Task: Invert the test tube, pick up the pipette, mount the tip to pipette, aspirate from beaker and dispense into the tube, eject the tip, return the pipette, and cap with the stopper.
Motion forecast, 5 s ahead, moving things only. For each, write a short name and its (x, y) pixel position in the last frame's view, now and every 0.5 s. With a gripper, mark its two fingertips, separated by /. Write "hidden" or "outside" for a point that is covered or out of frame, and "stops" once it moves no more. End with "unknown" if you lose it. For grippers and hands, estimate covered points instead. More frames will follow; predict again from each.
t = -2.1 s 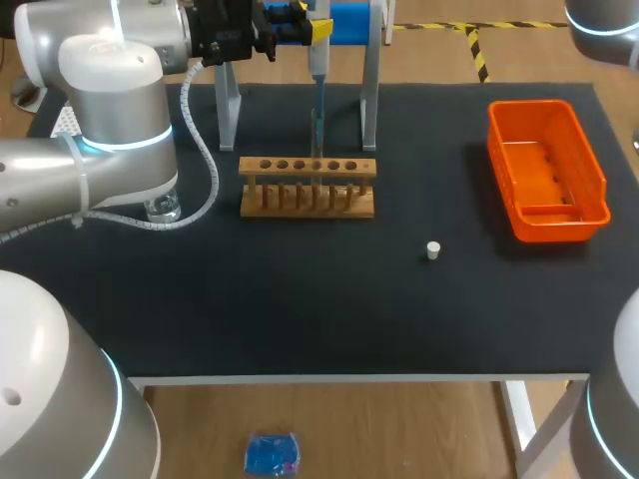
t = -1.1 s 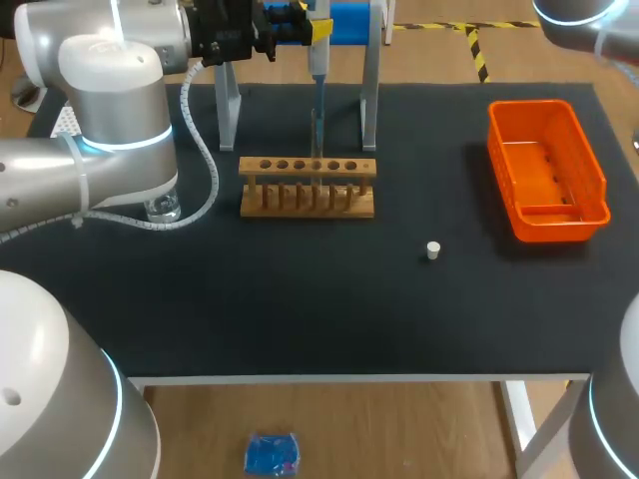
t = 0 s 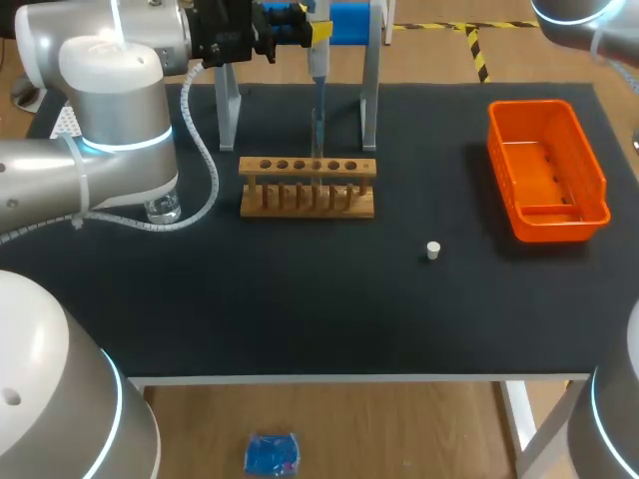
robot's right gripper: outside outside outside outside outside outside outside (386, 33)/outside (387, 95)/(388, 52) (370, 130)/(374, 91) (358, 137)/(362, 100)

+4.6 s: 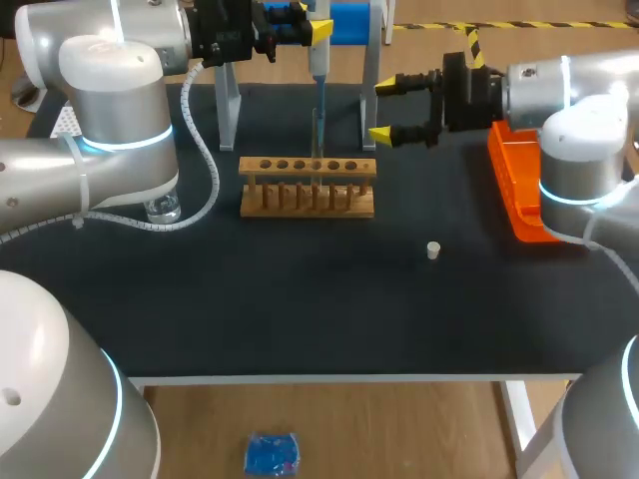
white and blue pipette with blue tip: (319, 44) (319, 44) (319, 44) (319, 44) (320, 42) (320, 40) (321, 37) (321, 34) (321, 30) (322, 25) (323, 19)
robot's left gripper: (327, 14)/(332, 23) (327, 14)/(332, 23) (327, 14)/(332, 23) (327, 14)/(332, 23) (327, 14)/(332, 22) (329, 11)/(334, 20) (328, 7)/(333, 16) (329, 3)/(334, 13) outside/(335, 9) outside/(337, 4) outside
robot's right gripper: (367, 132)/(371, 93) (358, 138)/(361, 101) (350, 147)/(352, 110) stops

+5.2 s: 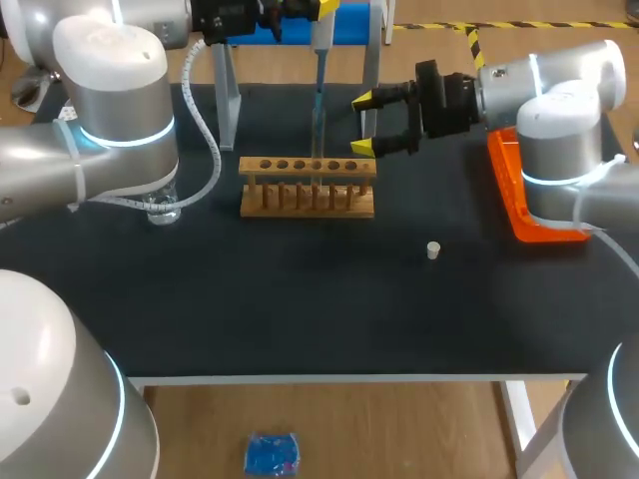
white and blue pipette with blue tip: (323, 17) (326, 14) (327, 11) (326, 6) (315, 2) (292, 18) (280, 68) (292, 110) (308, 123) (315, 128) (316, 128)
robot's left gripper: outside outside outside outside outside outside (282, 35)/(289, 46) (304, 88)/(308, 101) (321, 102)/(324, 114) (329, 103)/(332, 115) (329, 101)/(331, 113)

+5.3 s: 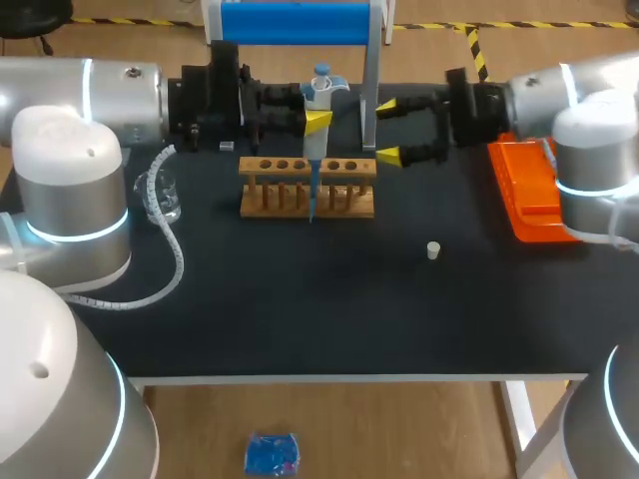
robot's right gripper: (371, 154)/(370, 117) (416, 178)/(410, 135) (394, 199)/(388, 153) (352, 178)/(350, 136) (319, 156)/(322, 117) (298, 147)/(303, 110) (291, 147)/(297, 107) (293, 141)/(296, 116) (297, 138)/(298, 125) (296, 140)/(296, 128) (293, 139)/(293, 127)

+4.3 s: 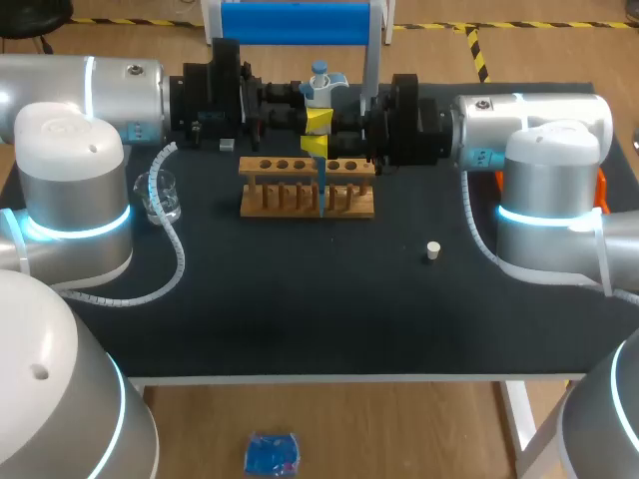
white and blue pipette with blue tip: (321, 125) (318, 124) (324, 118) (380, 106) (463, 93) (535, 79) (565, 81) (594, 83) stops
robot's left gripper: (330, 99)/(332, 111) (329, 97)/(332, 112) (326, 85)/(336, 128) stops
robot's right gripper: (297, 140)/(297, 128) (294, 141)/(293, 129) (302, 135)/(301, 124) (360, 126)/(356, 116) (443, 114)/(438, 103) (519, 98)/(514, 87) (568, 94)/(562, 83) (581, 97)/(574, 87) (577, 100)/(570, 90) stops

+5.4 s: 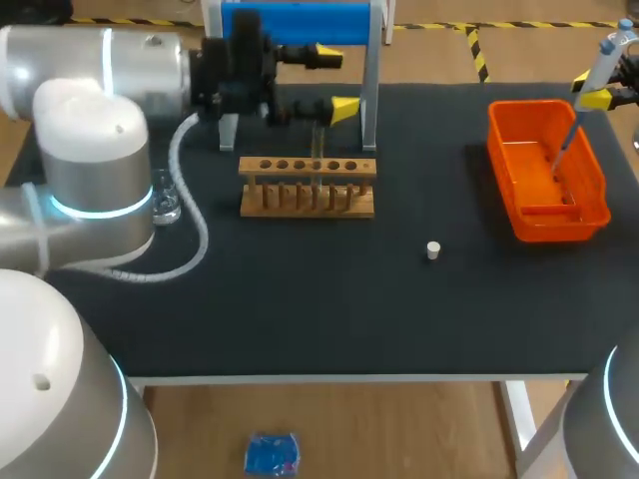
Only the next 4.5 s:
robot's left gripper: (346, 60)/(359, 100) (416, 10)/(434, 43) outside/(507, 19) outside/(559, 18) (546, 0)/(555, 10) (553, 5)/(553, 5) (587, 6)/(587, 6) (608, 16)/(608, 16) (610, 19)/(610, 19) (610, 21)/(610, 21)

